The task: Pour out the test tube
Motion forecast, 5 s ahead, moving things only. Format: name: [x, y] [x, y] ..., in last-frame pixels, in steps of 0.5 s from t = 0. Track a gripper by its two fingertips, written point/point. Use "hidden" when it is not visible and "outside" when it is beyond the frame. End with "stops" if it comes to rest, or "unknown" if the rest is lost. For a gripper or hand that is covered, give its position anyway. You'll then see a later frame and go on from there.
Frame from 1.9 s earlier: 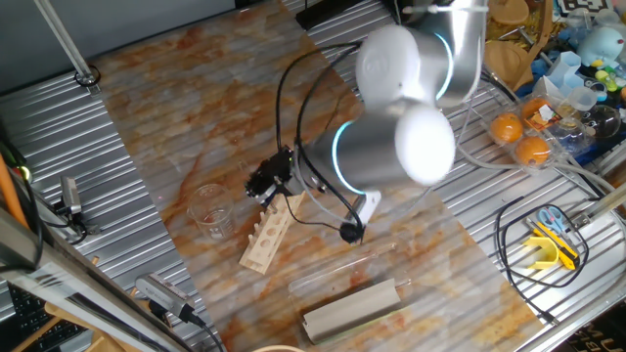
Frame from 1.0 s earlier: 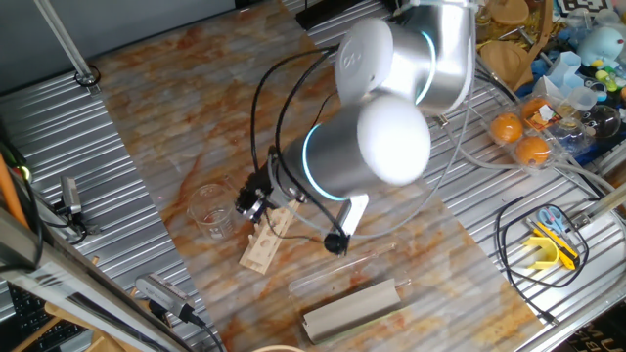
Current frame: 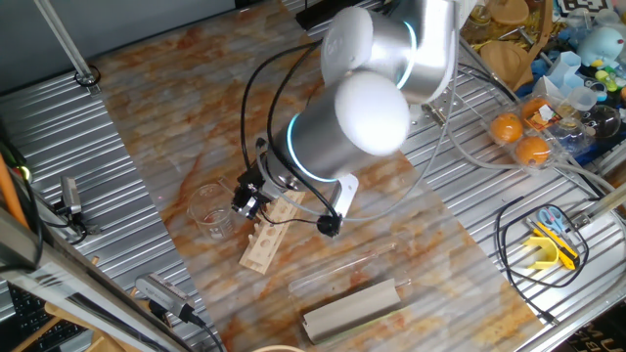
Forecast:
clear glass test tube: [246, 203] [246, 203] [246, 205] [243, 202] [234, 206] [230, 212] stops
gripper: [239, 195]/[236, 201] [240, 196]/[236, 201] [241, 196]/[237, 201] [240, 195]/[237, 200] [230, 203]/[227, 209] [225, 208]/[222, 213] [224, 210]/[221, 215] stops

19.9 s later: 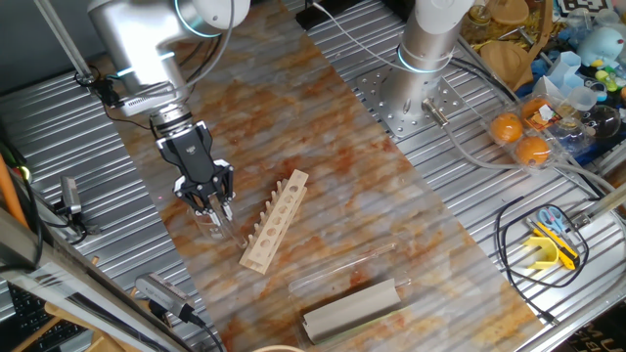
gripper: [228, 221]/[223, 225] [228, 221]/[223, 225] [229, 221]/[223, 225] [228, 222]/[223, 225] [228, 222]/[222, 225] [229, 224]/[223, 228] [230, 228]/[224, 231] [230, 230]/[225, 233] [231, 233]/[226, 236] stops

